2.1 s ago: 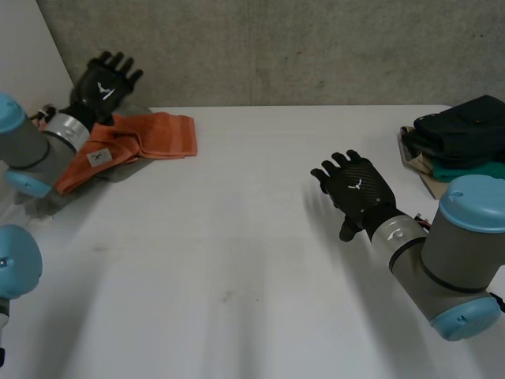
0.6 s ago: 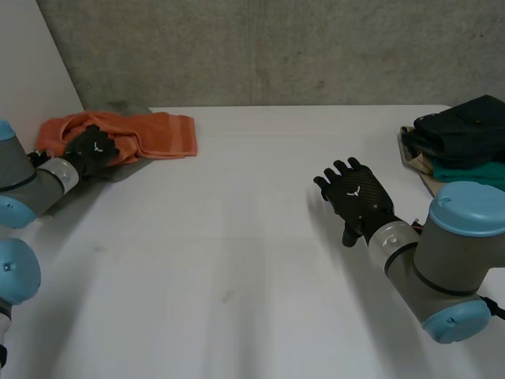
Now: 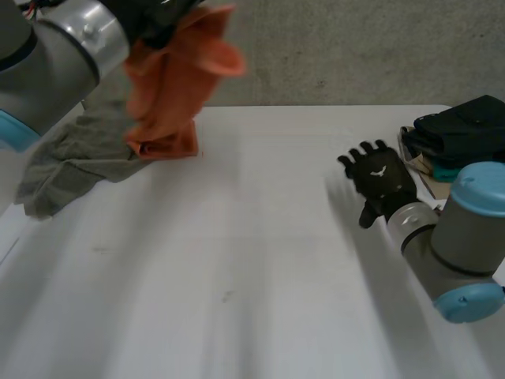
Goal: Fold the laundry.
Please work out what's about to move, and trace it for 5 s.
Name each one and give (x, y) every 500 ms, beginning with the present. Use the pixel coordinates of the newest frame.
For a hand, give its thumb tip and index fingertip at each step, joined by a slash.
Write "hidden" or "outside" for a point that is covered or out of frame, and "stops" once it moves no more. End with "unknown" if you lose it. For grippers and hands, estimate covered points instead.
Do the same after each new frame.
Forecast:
orange towel: (175, 85) (292, 212) (287, 207) (272, 146) (292, 169) (310, 148) (310, 154) (272, 209) (260, 221) (260, 220) (255, 201)
left robot hand: (160, 43)/(197, 8) (321, 227)/(368, 155) (163, 176)/(193, 108) (186, 167)/(218, 105) (185, 151)/(200, 105) (189, 186)/(214, 124) (209, 219)/(227, 191) (192, 205)/(218, 161) (181, 232)/(210, 173) (135, 274)/(163, 214) (148, 245)/(165, 196)
right robot hand: (365, 224)/(340, 159) (406, 202)/(405, 139) (340, 272)/(331, 221) (322, 76)/(305, 52) (359, 63)/(342, 44) (374, 27)/(356, 10) (392, 31)/(379, 25) (379, 122)/(375, 85) (351, 168)/(342, 109) (331, 246)/(309, 201) (329, 201)/(317, 177)

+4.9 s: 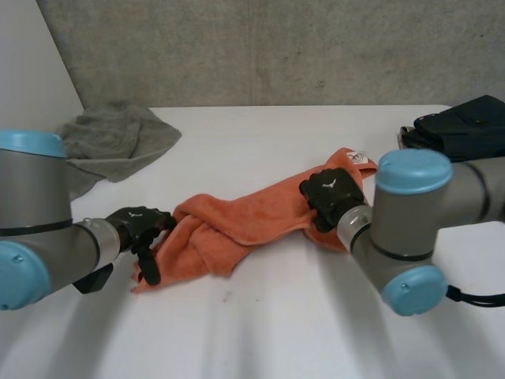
orange towel: (259, 217) (241, 136) (283, 72) (252, 163) (246, 182) (247, 182) (241, 174) (236, 122) (249, 24) (261, 172) (272, 178)
left robot hand: (154, 281)/(173, 225) (124, 103)/(133, 81) (104, 83)/(114, 55) (118, 204)/(137, 168) (128, 225)/(142, 198) (136, 227)/(153, 196) (124, 179)/(137, 153) (96, 109)/(104, 88) outside (127, 166)/(135, 150) (120, 159)/(126, 145)
right robot hand: (321, 227)/(309, 202) (362, 101)/(353, 76) (375, 51)/(366, 42) (352, 169)/(339, 148) (351, 199)/(337, 176) (353, 201)/(340, 179) (374, 168)/(362, 148) (405, 116)/(395, 99) outside (367, 215)/(337, 185) (395, 225)/(380, 178)

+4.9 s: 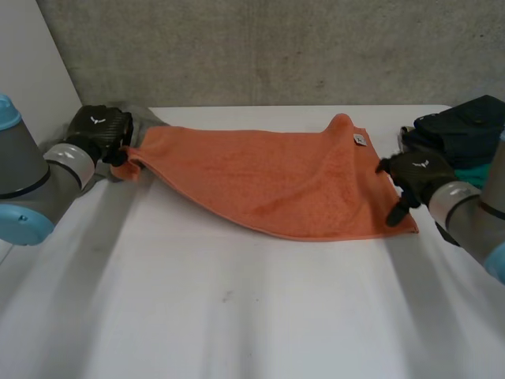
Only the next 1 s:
right robot hand: (391, 222)/(378, 170) (407, 240)/(391, 210) (407, 219)/(397, 203)

